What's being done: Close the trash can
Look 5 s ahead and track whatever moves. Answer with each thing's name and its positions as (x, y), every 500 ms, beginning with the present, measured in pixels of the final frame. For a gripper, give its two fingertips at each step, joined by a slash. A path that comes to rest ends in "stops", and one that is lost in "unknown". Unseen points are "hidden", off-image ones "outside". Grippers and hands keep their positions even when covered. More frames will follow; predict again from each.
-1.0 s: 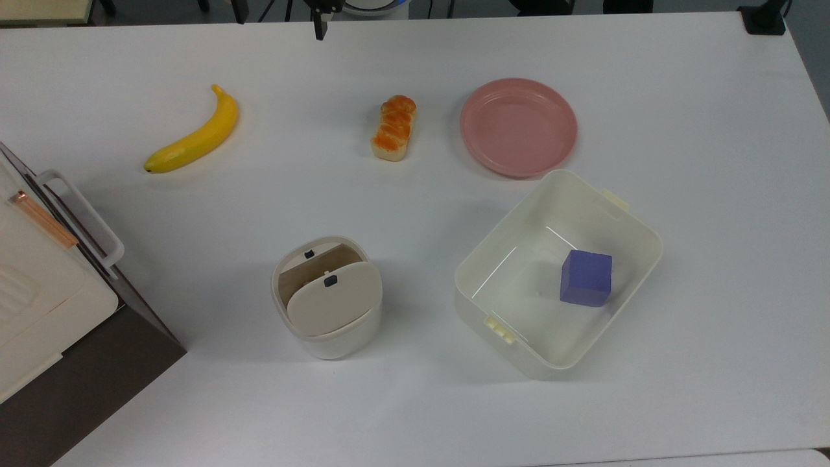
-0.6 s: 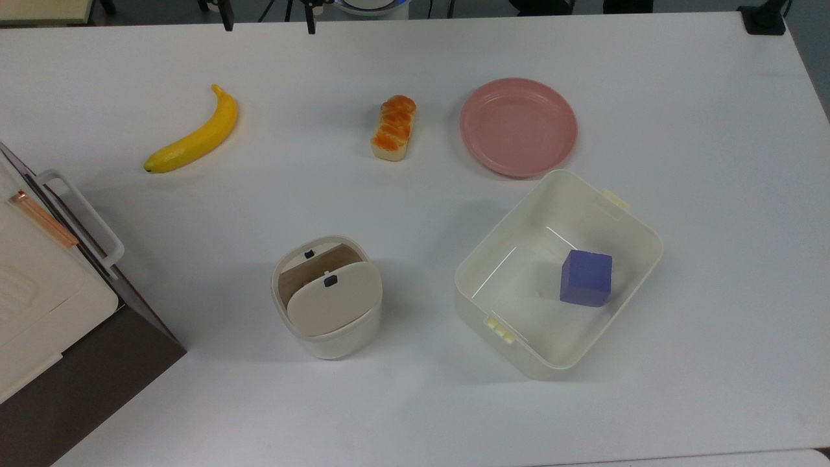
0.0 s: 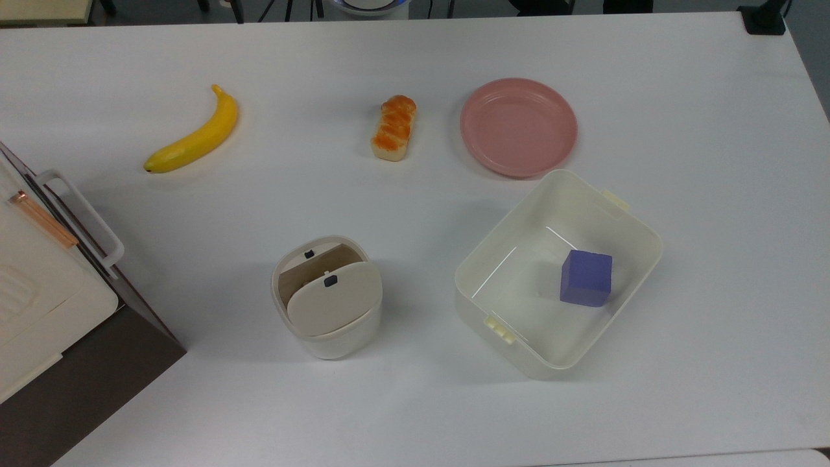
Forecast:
gripper: (245, 19)/(318, 14) (241, 58)/(313, 69) (257, 89)/(325, 107) (276, 50)/(347, 50) (271, 131)/(321, 157) (304, 205)/(304, 206) (312, 273)/(313, 273) (317, 297)/(318, 298) (331, 273)/(331, 273) (322, 252)/(323, 252) (321, 253)/(321, 253)

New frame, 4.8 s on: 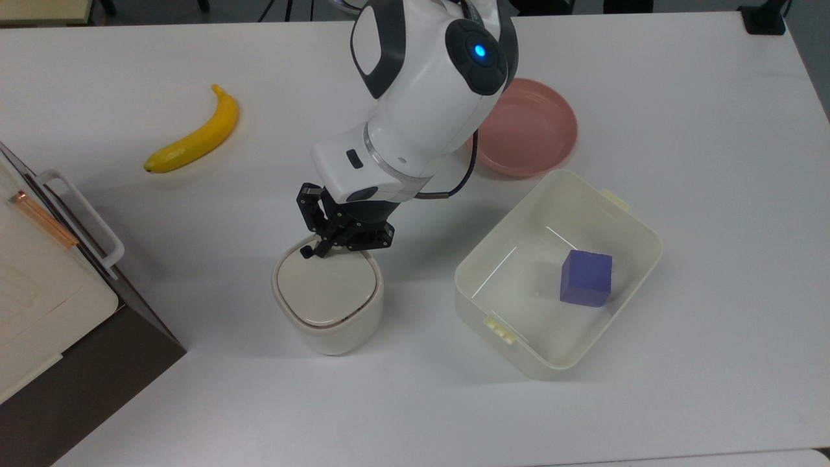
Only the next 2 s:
gripper: (320, 251)/(321, 252) (321, 253)/(321, 253) (308, 231)/(309, 232) (309, 120)/(313, 121) (260, 25)/(308, 30)

